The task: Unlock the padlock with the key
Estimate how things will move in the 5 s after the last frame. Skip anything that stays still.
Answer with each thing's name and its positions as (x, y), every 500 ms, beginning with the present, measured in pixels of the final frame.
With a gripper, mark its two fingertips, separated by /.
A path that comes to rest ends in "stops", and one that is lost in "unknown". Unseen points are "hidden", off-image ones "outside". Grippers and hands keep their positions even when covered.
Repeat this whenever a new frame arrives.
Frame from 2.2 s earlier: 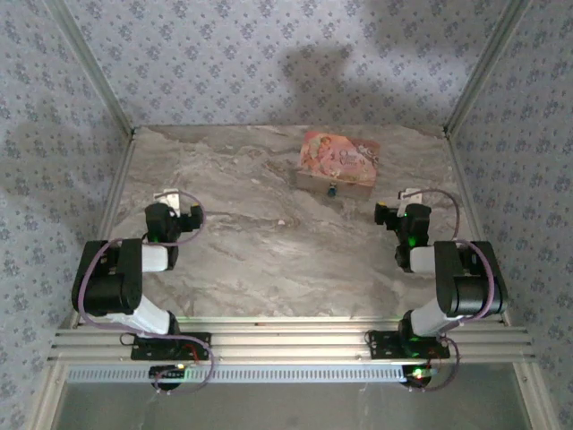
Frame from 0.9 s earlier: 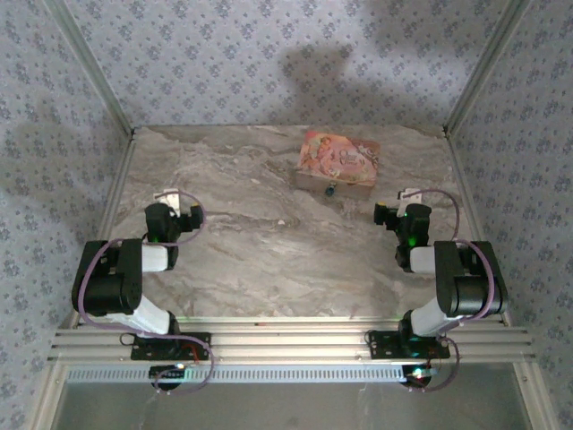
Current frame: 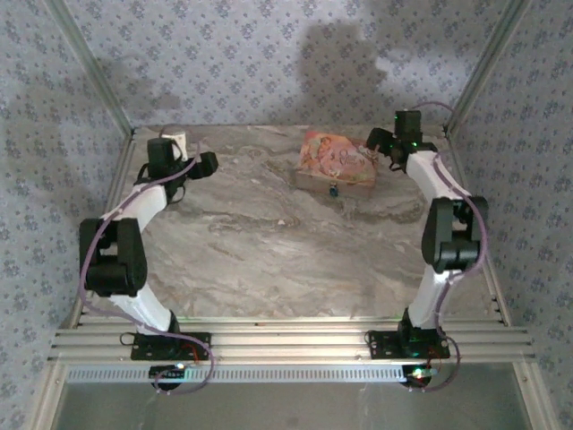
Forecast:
pink illustrated box: (338, 165) (327, 163) (295, 179) (275, 191) (278, 193) stops
small blue padlock: (333, 190) (323, 188) (296, 205) (277, 218) (276, 221) stops
robot's left gripper: (189, 164)/(213, 158) (215, 176)/(231, 170) (220, 180)/(233, 174) (231, 190)/(241, 183) (239, 185)/(250, 178) (187, 175)/(202, 167) (178, 182)/(192, 176) (179, 183)/(189, 179) (183, 184)/(186, 183) (205, 210)/(206, 210) (214, 216)/(214, 216)
robot's right gripper: (375, 140)/(402, 152) (345, 156)/(365, 162) (299, 167)/(319, 166) (289, 182)/(309, 186) (295, 185)/(318, 193) (299, 187)/(324, 195) (299, 182)/(325, 189) (302, 184)/(330, 190) (302, 186)/(329, 191) (298, 196)/(326, 202) (286, 215)/(314, 219)

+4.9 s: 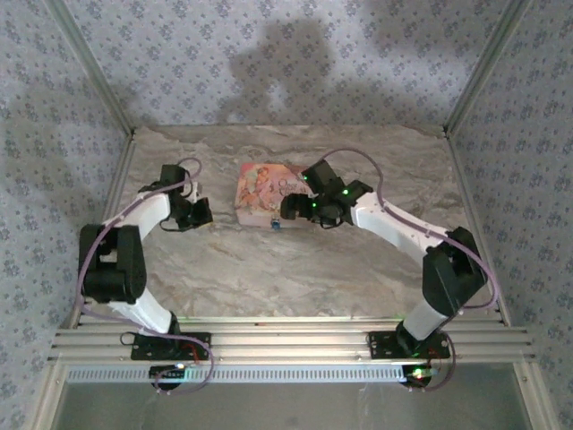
small metal key: (296, 215) (300, 222) (293, 214) (282, 208) (280, 207) (283, 213) (277, 211) (262, 201) stops
robot's left gripper: (210, 221)/(211, 221) (236, 210)/(236, 210) (244, 204)/(245, 204) (245, 195)/(245, 195) (250, 197)/(250, 197) (250, 198)/(250, 198) (256, 183)/(256, 183) (260, 190)/(260, 190) (253, 190)/(254, 190) (253, 193)/(254, 193) (255, 195)/(256, 194)
robot's right gripper: (287, 211)/(314, 215) (288, 217)/(312, 223) (276, 201)/(293, 208) (263, 198)/(275, 204) (254, 193)/(265, 199) (259, 200)/(270, 206) (265, 202)/(277, 201) (254, 202)/(265, 193) (257, 206)/(257, 206) stops

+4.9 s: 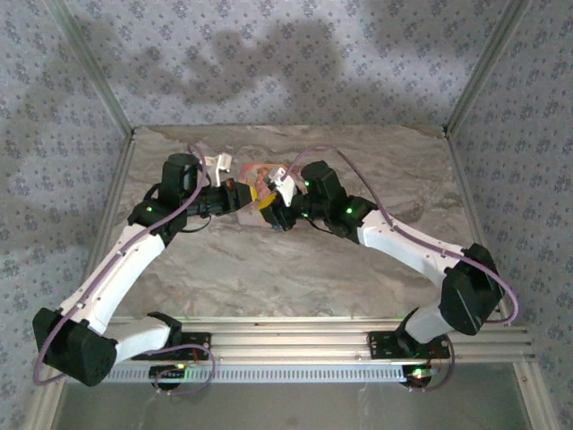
small metal key: (258, 200) (257, 200) (257, 201) (259, 208) (262, 216) (264, 221) (266, 217) (264, 202) (257, 183) stops
robot's left gripper: (255, 194)/(256, 194) (255, 194)/(255, 194) (251, 194)/(252, 194) (252, 197)/(256, 197) (253, 208)/(257, 218) (259, 214)/(262, 221) (263, 215)/(263, 215) (257, 199)/(257, 199) (254, 181)/(255, 180) (252, 180)/(252, 179) (250, 179)/(250, 179)
robot's right gripper: (258, 210)/(260, 207) (253, 207)/(258, 200) (253, 208)/(253, 208) (261, 217)/(261, 217) (263, 227)/(263, 227) (263, 230)/(263, 230) (263, 228)/(264, 227) (274, 202)/(286, 198) (265, 184)/(271, 186) (258, 182)/(261, 185) (254, 182)/(254, 182)

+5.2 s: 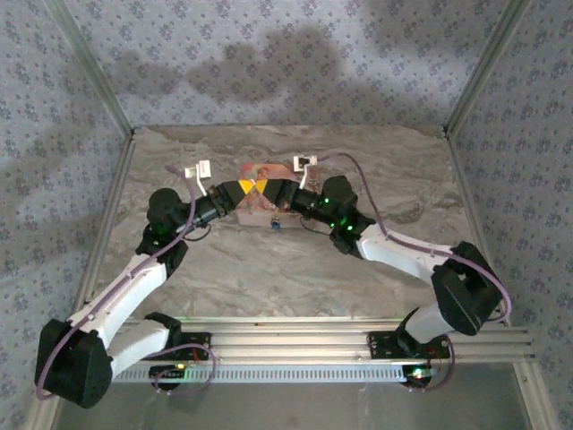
small metal key: (254, 183) (272, 197) (277, 231) (274, 233) (275, 231) (273, 225) (268, 221) (263, 218) stops
robot's left gripper: (249, 185)/(251, 183) (239, 193)/(247, 198) (261, 222)/(267, 233) (267, 224)/(271, 232) (272, 232)/(272, 233) (270, 226)/(270, 226) (262, 219)/(262, 219) (259, 219)/(260, 219) stops
robot's right gripper: (258, 184)/(258, 184) (276, 205)/(276, 205) (282, 229)/(282, 229) (274, 231)/(274, 231) (276, 229)/(276, 229) (271, 208)/(283, 201) (263, 205)/(276, 209) (264, 208)/(264, 208) (264, 205)/(274, 209) (263, 206)/(271, 210) (258, 207)/(263, 210)

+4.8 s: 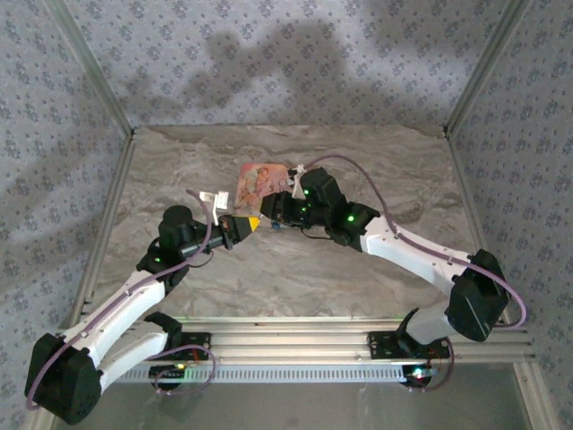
robot's left gripper: (257, 220)/(257, 220) (256, 219)/(257, 219) (256, 218)/(256, 218) (255, 218)/(255, 218) (235, 215)/(244, 216) (249, 220)/(252, 223) (258, 224)/(260, 227) (259, 223)/(260, 225) stops
robot's right gripper: (259, 207)/(265, 209) (257, 211)/(261, 212) (257, 211)/(262, 213) (258, 211)/(258, 211) (262, 200)/(262, 200) (259, 223)/(259, 223) (259, 217)/(259, 217) (258, 217)/(258, 217) (257, 214)/(264, 210) (259, 210)/(267, 208) (255, 212)/(261, 211)

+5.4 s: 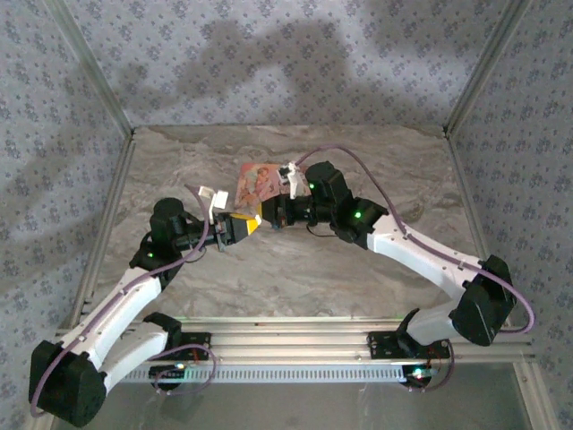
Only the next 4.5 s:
robot's right gripper: (258, 210)/(259, 210) (259, 210)/(259, 210) (263, 209)/(263, 209) (266, 199)/(266, 199) (262, 215)/(262, 215) (262, 217)/(262, 217) (261, 215)/(261, 215) (258, 213)/(262, 210) (262, 208)/(268, 206) (258, 207)/(262, 206)

